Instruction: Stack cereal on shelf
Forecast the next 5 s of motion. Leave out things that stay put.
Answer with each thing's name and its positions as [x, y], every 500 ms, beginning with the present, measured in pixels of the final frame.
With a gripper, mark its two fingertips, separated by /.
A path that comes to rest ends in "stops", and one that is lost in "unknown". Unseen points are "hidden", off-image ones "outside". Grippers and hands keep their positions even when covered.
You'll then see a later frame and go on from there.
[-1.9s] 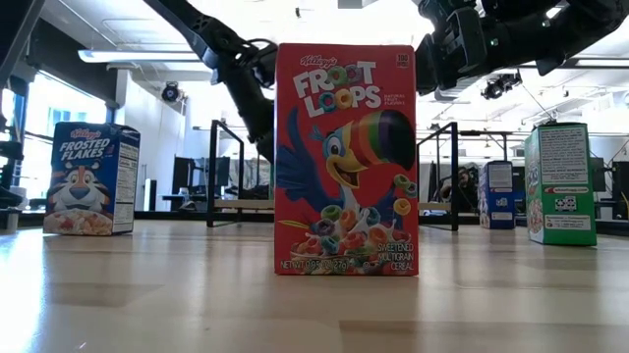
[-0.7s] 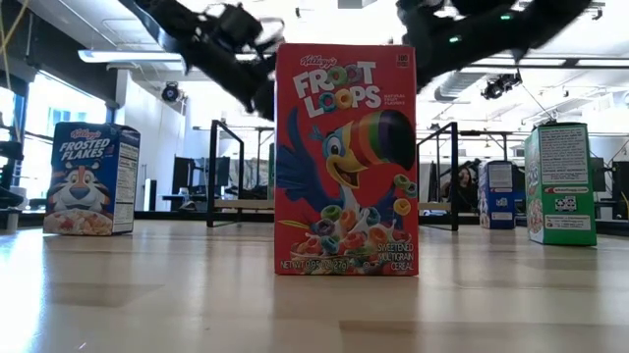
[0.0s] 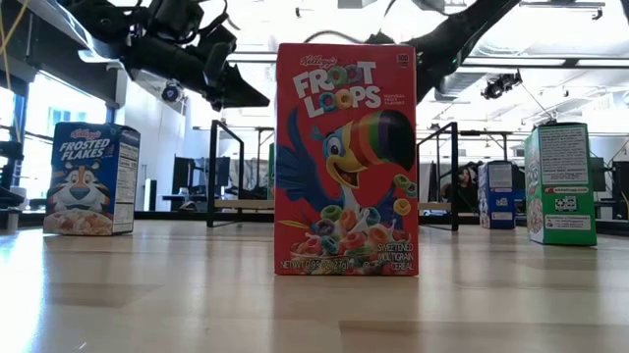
blue Frosted Flakes box: [496, 195] [496, 195] [496, 195] [496, 195] [496, 195] [496, 195] [496, 195] [496, 195] [488, 172] [477, 144] [466, 116]
robot's right gripper: [343, 169]/[343, 169] [337, 178]/[337, 178] [330, 171]/[330, 171] [324, 165]/[327, 165] [326, 131]/[333, 133] [439, 99]/[458, 101] [485, 139]/[516, 137] [479, 172]/[509, 171] [480, 188]/[505, 186] [477, 175]/[495, 173] [449, 107]/[463, 105]

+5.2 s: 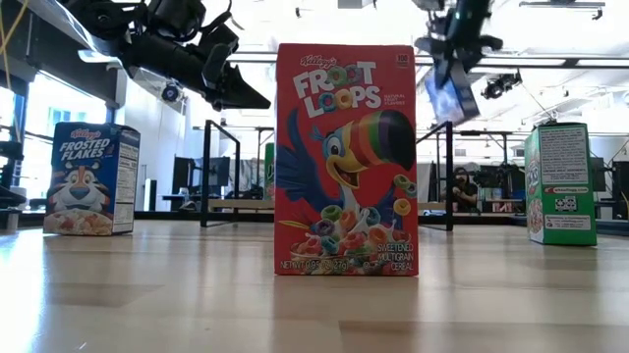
robot's right gripper: [437, 86]/[450, 85] [378, 72]/[381, 77] [366, 127]/[367, 130] [367, 148]/[370, 149] [372, 150]/[375, 149] [384, 114]/[387, 114] [369, 162]/[370, 162] [376, 165]/[376, 165] [357, 154]/[357, 154] [370, 160]/[370, 160] [383, 162]/[383, 162]

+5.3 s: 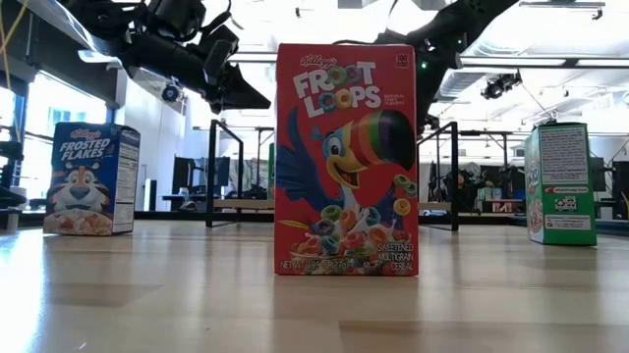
green Apple Jacks box: [560, 184] [560, 184] [560, 184] [560, 184] [560, 184] [513, 164] [465, 143] [391, 158] [309, 182] [292, 188] [292, 188]
robot's left gripper: [270, 105]/[271, 104] [269, 109]/[269, 109] [272, 102]/[272, 102] [273, 100]/[273, 100] [273, 100]/[273, 100] [273, 100]/[273, 100] [274, 97]/[274, 97] [275, 94]/[275, 93] [275, 94]/[275, 93] [277, 88]/[277, 87] [281, 94]/[278, 89]
robot's right gripper: [388, 162]/[388, 162] [387, 153]/[387, 153] [412, 100]/[412, 100] [529, 98]/[552, 105] [530, 134]/[582, 131] [519, 161]/[563, 155] [482, 130]/[501, 128] [327, 126]/[335, 131] [300, 149]/[306, 152] [302, 106]/[307, 110] [344, 78]/[344, 78]

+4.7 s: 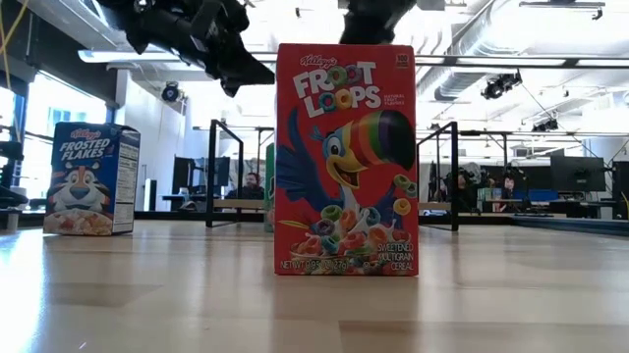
green Apple Jacks box: [292, 188] [292, 188] [292, 188] [290, 188] [290, 156] [285, 148] [281, 160] [281, 164] stops
robot's left gripper: [276, 81]/[276, 80] [286, 114]/[279, 109] [305, 144]/[295, 144] [301, 160]/[291, 162] [291, 140]/[284, 140] [283, 126]/[279, 128] [284, 138]/[280, 141] [289, 125]/[286, 132] [284, 104]/[283, 103] [271, 82]/[271, 82] [264, 89]/[264, 89]
robot's right gripper: [329, 80]/[331, 82] [357, 67]/[357, 68] [372, 51]/[372, 52] [372, 50]/[372, 51] [372, 51]/[373, 52] [373, 52]/[373, 53] [373, 52]/[373, 53] [373, 52]/[373, 53] [372, 69]/[372, 69] [353, 62]/[353, 64] [379, 17]/[363, 58]

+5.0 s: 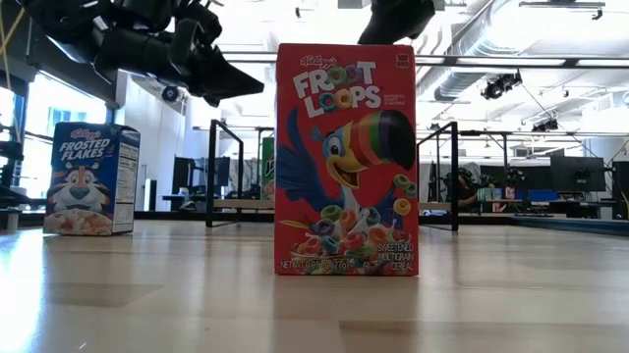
red Froot Loops box: [346, 160] [343, 158] [340, 157] [306, 57] [335, 133] [338, 155] [340, 169] stops
robot's left gripper: [264, 89]/[264, 89] [264, 90]/[264, 90] [259, 104]/[259, 104] [260, 92]/[260, 92] [261, 89]/[261, 89] [261, 89]/[261, 89] [261, 89]/[261, 89] [261, 89]/[261, 89] [260, 92]/[260, 92] [260, 96]/[260, 96] [259, 98]/[259, 98]
robot's right gripper: [379, 17]/[363, 58] [355, 57]/[349, 100] [351, 101]/[351, 120] [319, 30]/[316, 41] [339, 113]/[336, 114] [346, 153]/[343, 152] [346, 152]/[342, 148] [342, 119]/[340, 114] [328, 158]/[329, 158] [321, 162]/[322, 162] [282, 132]/[282, 132]

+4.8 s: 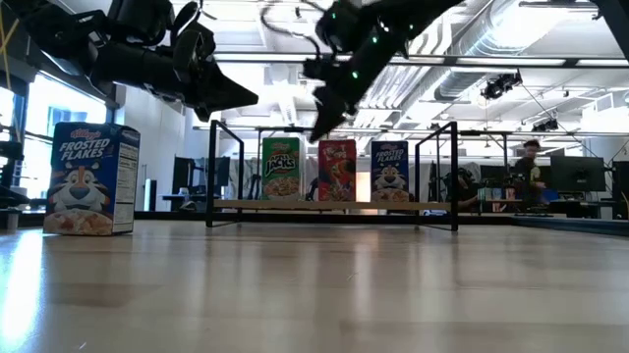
robot's left gripper: [259, 100]/[259, 100] [256, 94]/[256, 94] [255, 74]/[255, 74] [258, 85]/[258, 85] [256, 101]/[256, 101] stops
robot's right gripper: [309, 140]/[309, 140] [281, 142]/[281, 142] [312, 111]/[312, 111] [379, 75]/[379, 83] outside/[577, 26] outside outside outside outside outside [561, 6]/[541, 28]

